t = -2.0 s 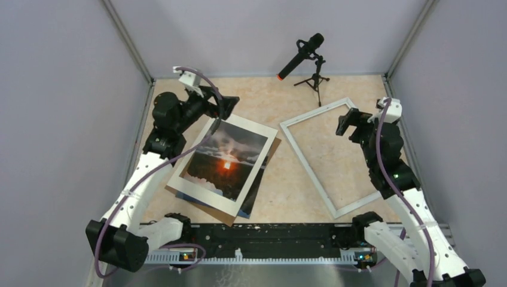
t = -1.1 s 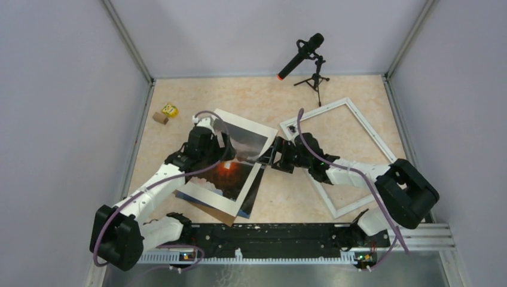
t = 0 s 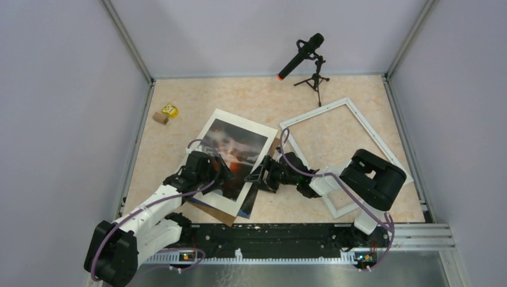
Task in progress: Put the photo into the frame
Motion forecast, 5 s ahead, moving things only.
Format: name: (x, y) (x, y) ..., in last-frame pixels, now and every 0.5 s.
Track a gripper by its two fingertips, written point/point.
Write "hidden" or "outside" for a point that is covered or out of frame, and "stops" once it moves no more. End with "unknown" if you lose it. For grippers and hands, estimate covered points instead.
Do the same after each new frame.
robot's left gripper: (218, 186)/(235, 176) (224, 185)/(239, 176) (231, 186)/(244, 176) (230, 187)/(244, 177) (230, 187)/(244, 177) (226, 186)/(242, 177) (209, 184)/(226, 174) (216, 188)/(232, 178) (222, 189)/(237, 179) stops
robot's right gripper: (245, 179)/(254, 186) (246, 177)/(255, 184) (252, 181)/(262, 188) (249, 186)/(255, 190) (245, 189)/(252, 194) (245, 189)/(252, 193) (244, 188)/(251, 193) (245, 188)/(252, 193) (245, 187)/(252, 192) (244, 180)/(252, 185) (243, 175)/(251, 179)

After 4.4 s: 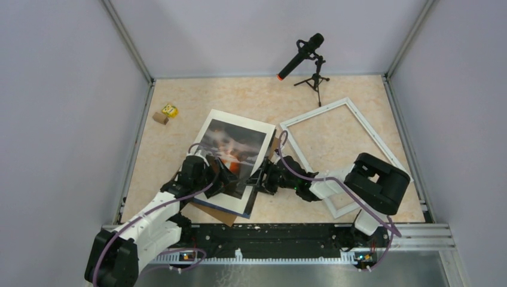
clear glazing sheet: (226, 159) (225, 160) (223, 161) (223, 161) (234, 161) (264, 163) (289, 162) (305, 160) (320, 157) (330, 156) (335, 155)
robot's left gripper: (224, 189)/(238, 179) (225, 191)/(239, 180) (224, 193)/(238, 183) (225, 177)/(241, 170) (232, 145)/(247, 147) (254, 133)/(267, 134) (261, 125)/(273, 130) (262, 133)/(274, 138) (266, 137)/(278, 142) (275, 146)/(287, 155) (273, 147)/(286, 157)
robot's right gripper: (244, 182)/(252, 187) (244, 176)/(251, 181) (244, 178)/(249, 181) (244, 176)/(244, 176) (257, 171)/(257, 171) (297, 167)/(297, 167) (321, 164)/(322, 164) (331, 150)/(332, 150) (354, 151)/(354, 150) (365, 153)/(366, 152) (369, 144)/(369, 143)

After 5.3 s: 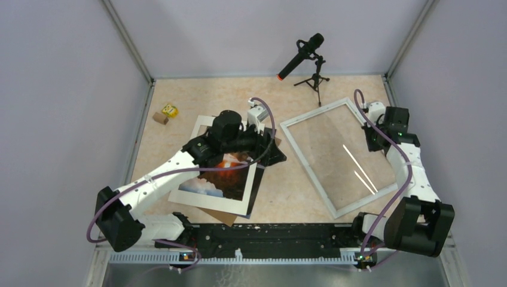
robot's right gripper: (370, 143)/(370, 143) (372, 142)/(373, 142) (374, 146)/(374, 146) (373, 143)/(373, 143) (373, 138)/(373, 138) (374, 136)/(375, 136) (374, 135)/(374, 135) (374, 131)/(374, 131) (371, 132)/(371, 132) (367, 135)/(368, 135) (377, 129)/(377, 129)

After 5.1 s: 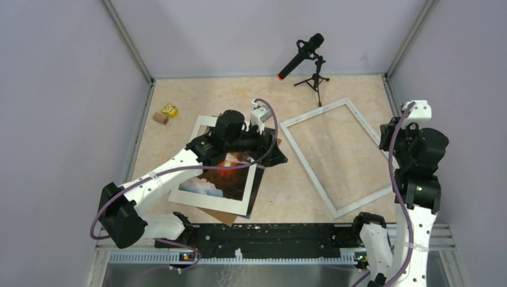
robot's left gripper: (273, 148)/(287, 158) (268, 144)/(282, 152) (264, 141)/(278, 149) (264, 141)/(278, 149) (265, 143)/(279, 150) (268, 145)/(282, 154) stops
robot's right gripper: (383, 125)/(383, 125) (373, 113)/(373, 113) (344, 104)/(345, 104) (357, 128)/(358, 128) (368, 138)/(368, 138) (367, 141)/(367, 141) (373, 137)/(374, 137) (372, 137)/(373, 137) (377, 140)/(377, 140) stops

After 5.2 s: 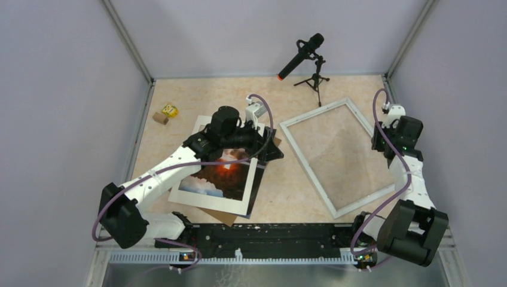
robot's left gripper: (270, 146)/(283, 154) (270, 146)/(283, 155) (271, 147)/(284, 155) (272, 149)/(285, 156) (264, 145)/(279, 151) (260, 140)/(275, 145) (260, 139)/(275, 145) (260, 140)/(275, 145) (260, 140)/(275, 145) (257, 139)/(273, 144) (243, 139)/(261, 142)
robot's right gripper: (373, 140)/(379, 140) (366, 140)/(392, 141) (377, 135)/(403, 140) (338, 144)/(362, 150) (307, 178)/(322, 177) (306, 177)/(318, 176) (312, 177)/(315, 177) (309, 172)/(313, 172) (295, 164)/(305, 164) (283, 158)/(306, 160) (278, 169)/(295, 175)

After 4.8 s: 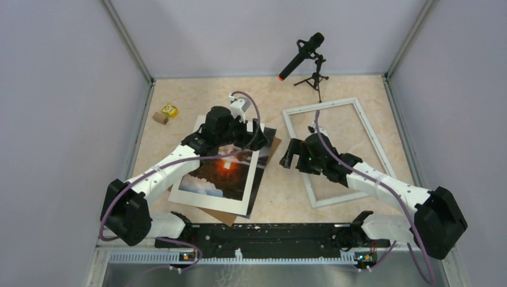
robot's left gripper: (252, 136)/(268, 141) (229, 155)/(248, 156) (226, 188)/(244, 183) (231, 189)/(248, 184) (227, 201)/(244, 195) (232, 205)/(247, 198) (241, 204)/(254, 197) (244, 205)/(257, 198) (245, 205)/(258, 198) (247, 204)/(260, 197) (254, 193)/(267, 189)
robot's right gripper: (281, 161)/(302, 166) (267, 170)/(282, 176) (252, 180)/(259, 183) (251, 182)/(256, 184) (247, 188)/(251, 191) (250, 190)/(254, 193) (257, 188)/(263, 191) (258, 186)/(265, 189) (257, 182)/(265, 186) (257, 185)/(264, 190) (266, 183)/(275, 188)

